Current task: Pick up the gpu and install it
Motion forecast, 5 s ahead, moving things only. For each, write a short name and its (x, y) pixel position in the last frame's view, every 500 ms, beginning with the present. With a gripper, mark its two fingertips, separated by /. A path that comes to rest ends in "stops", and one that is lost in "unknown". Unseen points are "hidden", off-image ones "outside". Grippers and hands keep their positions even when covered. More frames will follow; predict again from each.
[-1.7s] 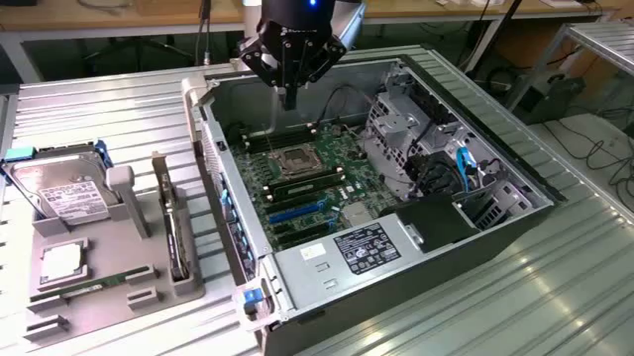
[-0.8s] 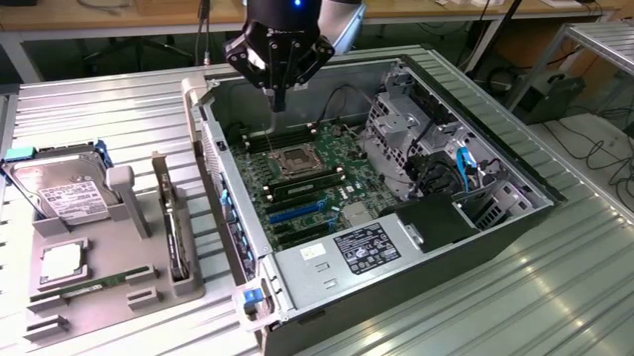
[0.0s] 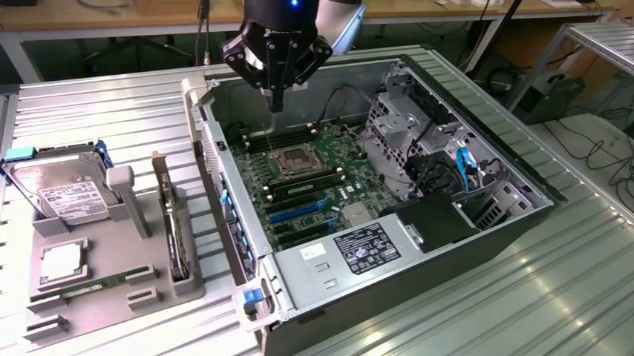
gripper: (275, 108)/(275, 108) (274, 108)/(274, 108) (273, 108)/(272, 108) (272, 109)/(271, 109) (270, 109)/(270, 109) (269, 109)/(268, 109) (267, 109)/(267, 109) (266, 109)/(266, 110) stops

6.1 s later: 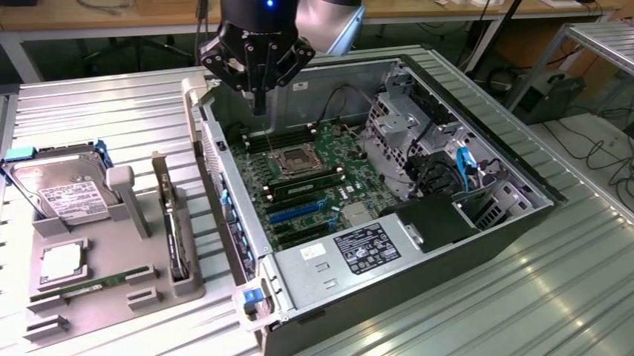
gripper: (259, 111)/(258, 111) (257, 111)/(257, 111) (256, 111)/(256, 111) (254, 111)/(254, 112) (253, 112)/(253, 112) (252, 112)/(251, 112) (250, 112)/(249, 112) (248, 113)/(248, 113) stops

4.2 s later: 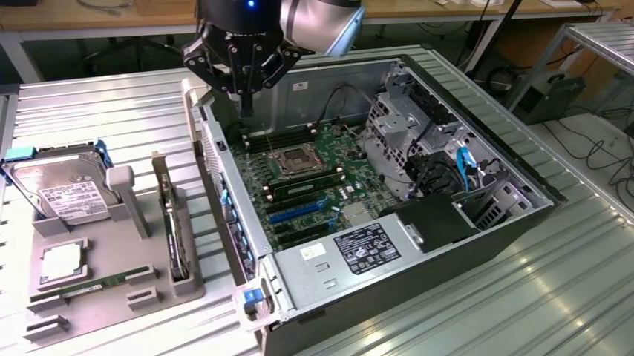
gripper: (246, 113)/(246, 113) (245, 113)/(244, 113) (243, 113)/(243, 113) (242, 114)/(241, 114) (240, 114)/(240, 114) (239, 114)/(238, 114) (237, 114)/(236, 115) (235, 115)/(234, 115) stops

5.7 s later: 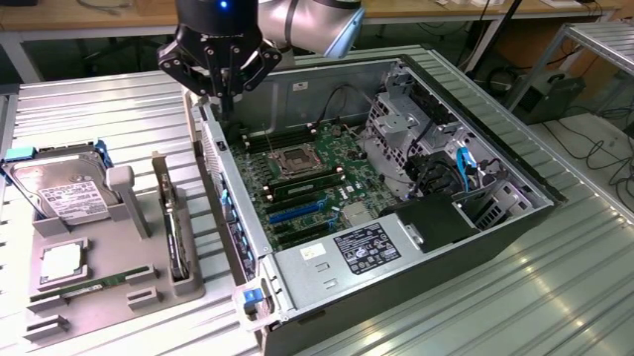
gripper: (228, 116)/(228, 116) (226, 116)/(226, 116) (224, 117)/(223, 117) (222, 117)/(222, 117) (221, 117)/(220, 117) (219, 118)/(218, 118) (217, 118)/(217, 118) (216, 118)/(215, 118) (214, 118)/(214, 118) stops

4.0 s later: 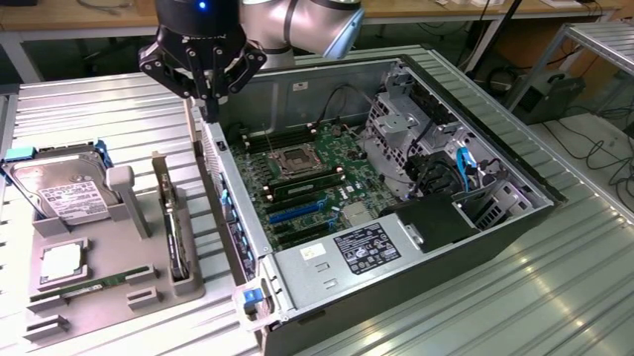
gripper: (214, 118)/(214, 118) (213, 119)/(212, 119) (211, 119)/(210, 119) (209, 119)/(209, 119) (207, 120)/(206, 120) (205, 120)/(205, 120) (203, 120)/(203, 120) (201, 121)/(201, 121) (199, 121)/(199, 121) stops

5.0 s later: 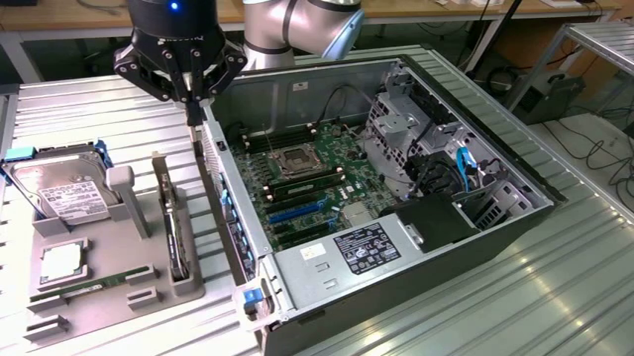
gripper: (196, 121)/(196, 122) (194, 122)/(194, 122) (193, 122)/(192, 122) (191, 122)/(190, 122) (189, 123)/(189, 123) (188, 123)/(187, 123) (186, 123)/(185, 123) (184, 124)/(184, 124) (182, 124)/(182, 124) stops

